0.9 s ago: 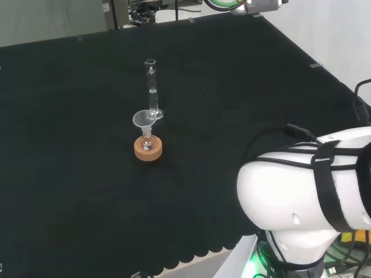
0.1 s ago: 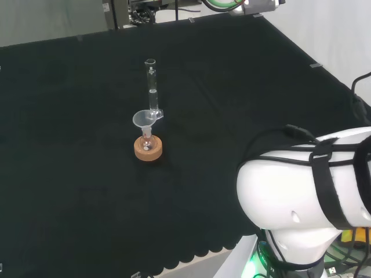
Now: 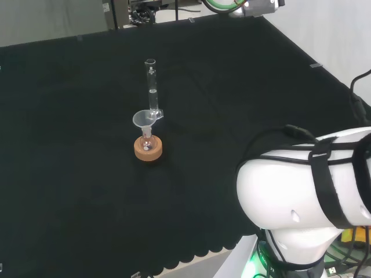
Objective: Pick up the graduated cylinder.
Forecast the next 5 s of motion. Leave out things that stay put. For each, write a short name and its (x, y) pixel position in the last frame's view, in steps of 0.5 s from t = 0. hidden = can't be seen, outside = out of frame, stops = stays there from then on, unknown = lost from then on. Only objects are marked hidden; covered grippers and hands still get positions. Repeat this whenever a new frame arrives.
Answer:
robot's hand: outside outside (196, 10) (186, 42) (179, 44) (172, 62) (167, 72) (165, 81) (159, 85) (153, 82) (151, 84)

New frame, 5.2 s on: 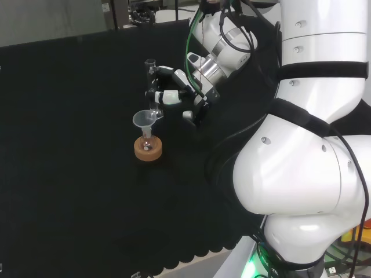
glass graduated cylinder: (153, 90) (153, 90) (153, 90) (153, 90) (153, 90) (153, 90) (154, 88) (154, 87) (152, 86) (152, 83) (158, 78)

